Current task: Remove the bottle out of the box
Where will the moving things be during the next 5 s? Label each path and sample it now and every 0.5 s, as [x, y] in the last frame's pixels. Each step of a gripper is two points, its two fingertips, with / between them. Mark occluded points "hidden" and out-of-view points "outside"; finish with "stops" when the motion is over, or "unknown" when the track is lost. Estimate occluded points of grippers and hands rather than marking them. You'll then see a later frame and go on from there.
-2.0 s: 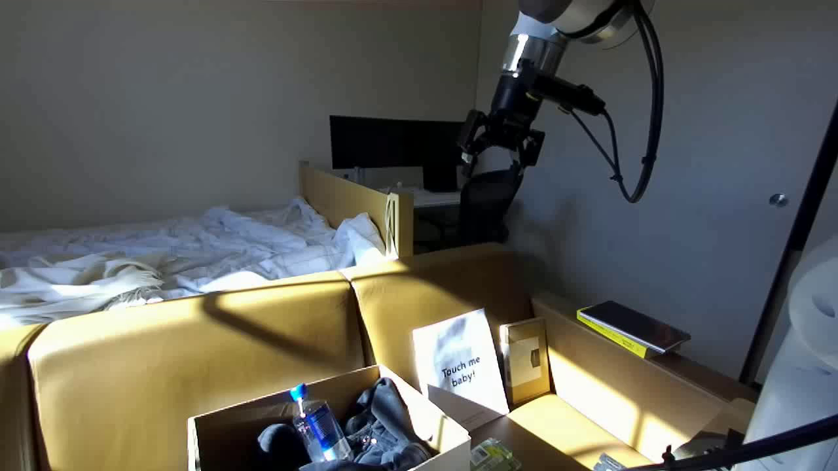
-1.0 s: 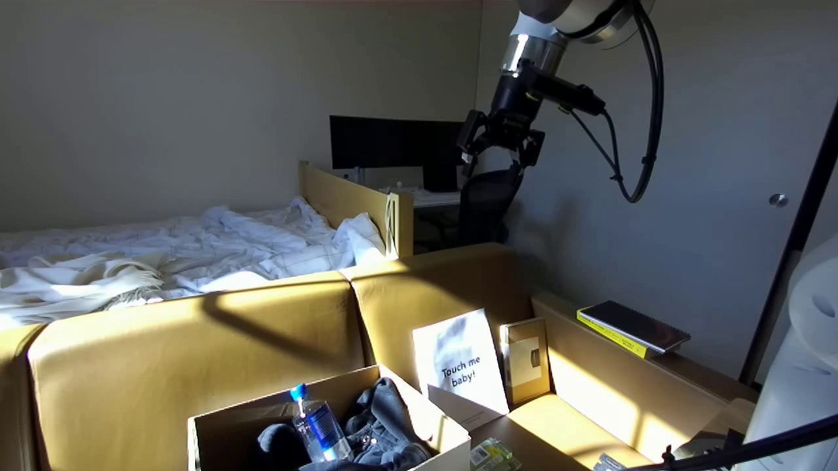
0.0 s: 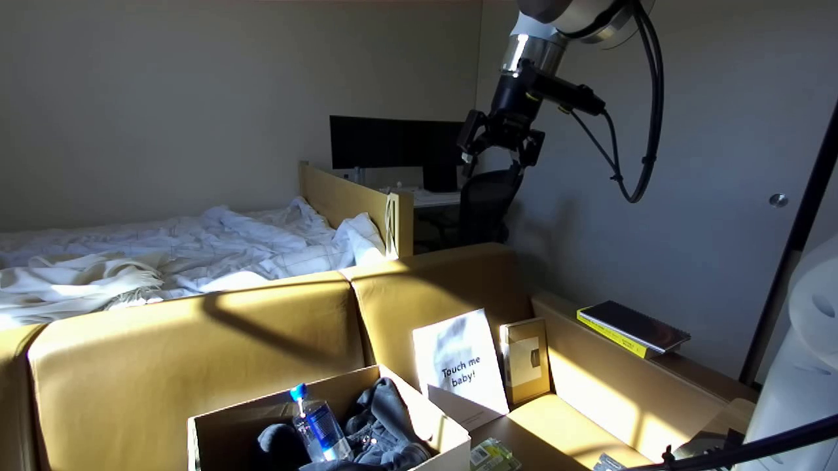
gripper: [507, 186]/[467, 178] [478, 188]/[438, 182] [435, 277]/[395, 281] [424, 282]/[383, 285] [380, 282]/[337, 291] [360, 329]/[322, 348] [307, 366]/[262, 393] [303, 354]/[261, 379] [325, 354]/[288, 373] [331, 403]/[296, 424] [302, 401]/[265, 426]

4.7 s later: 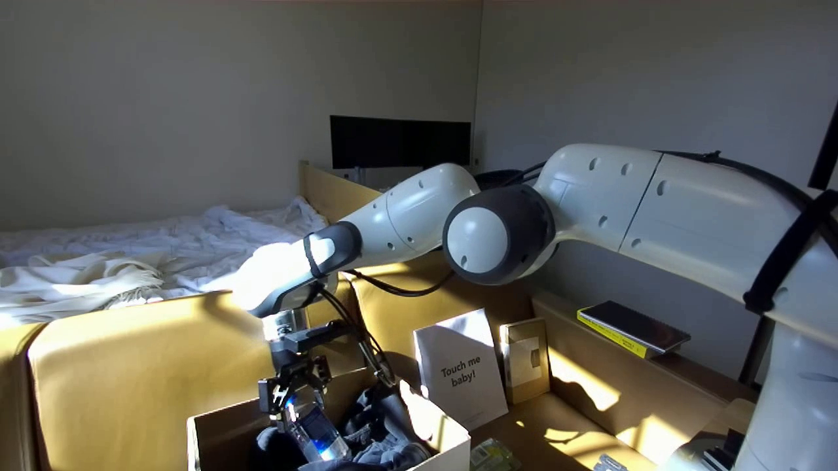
clear plastic water bottle with blue cap: [318, 436] [316, 436] [314, 437] [305, 437] [263, 437] [236, 385] [215, 334] [233, 298] [248, 263] [290, 173] [365, 153]
gripper: [321, 408]/[286, 429] [299, 398]/[262, 424] [298, 398]/[275, 415] [295, 402]/[281, 413] [255, 395]/[236, 406] [217, 359]/[195, 367] [217, 291]/[194, 296] [234, 250]/[210, 255] [244, 228]/[221, 233] [304, 122]/[284, 123] [414, 113]/[397, 116]

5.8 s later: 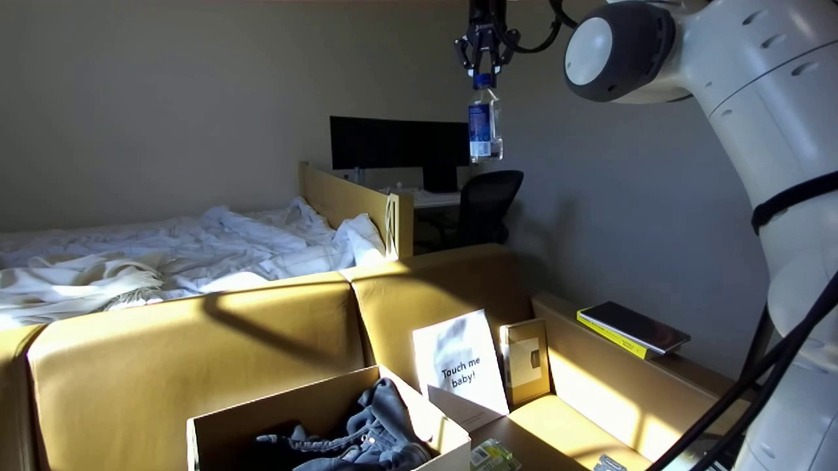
clear plastic water bottle with blue cap: [484, 122] [461, 128] [457, 141] [475, 152] [492, 173] [496, 193] [494, 202] [491, 210] [489, 215] [487, 218] [486, 221]
gripper: [492, 86]/[477, 88] [473, 93]/[459, 93] [461, 119]/[451, 117] [491, 127]/[485, 124] [503, 154]/[498, 151] [504, 167]/[500, 164] [501, 187]/[497, 185] [498, 194]/[494, 192] [496, 190]/[493, 188] [492, 192]/[490, 189] [492, 200]/[491, 198]

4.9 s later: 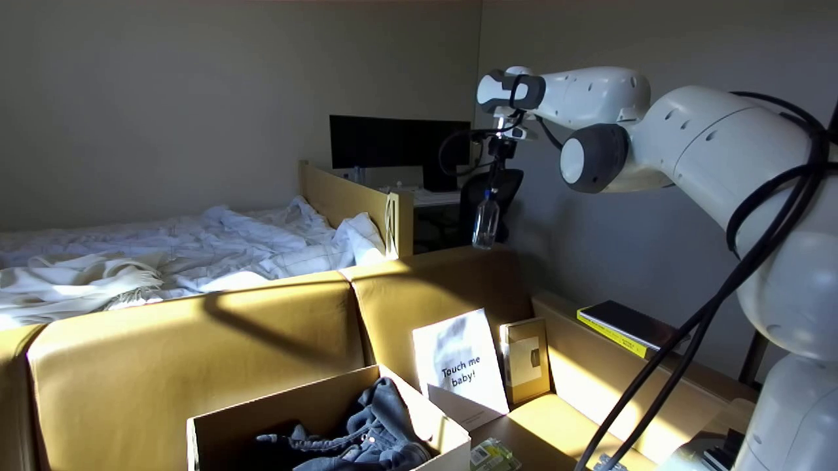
clear plastic water bottle with blue cap: [486, 221] [487, 220] [507, 209] [553, 216] [566, 241] [565, 256] [558, 266] [551, 273] stops
gripper: [492, 200]/[491, 198] [491, 199]/[491, 197] [516, 189]/[517, 187] [562, 192]/[566, 191] [570, 219]/[576, 219] [568, 235]/[574, 233] [561, 247]/[567, 245] [554, 252]/[559, 250] [555, 252]/[561, 250] [552, 251]/[563, 246] [544, 234]/[556, 229]

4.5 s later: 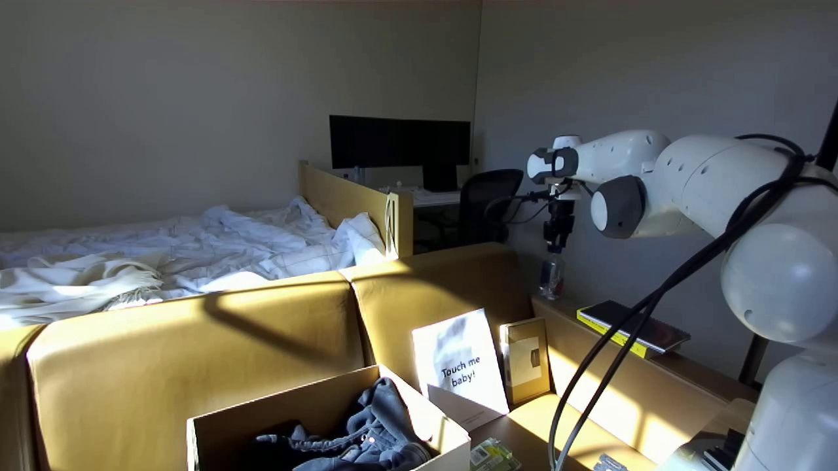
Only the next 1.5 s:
gripper: [552, 251]/[563, 247] [544, 237]/[558, 232] [557, 180]/[565, 182] [555, 140]/[573, 142]

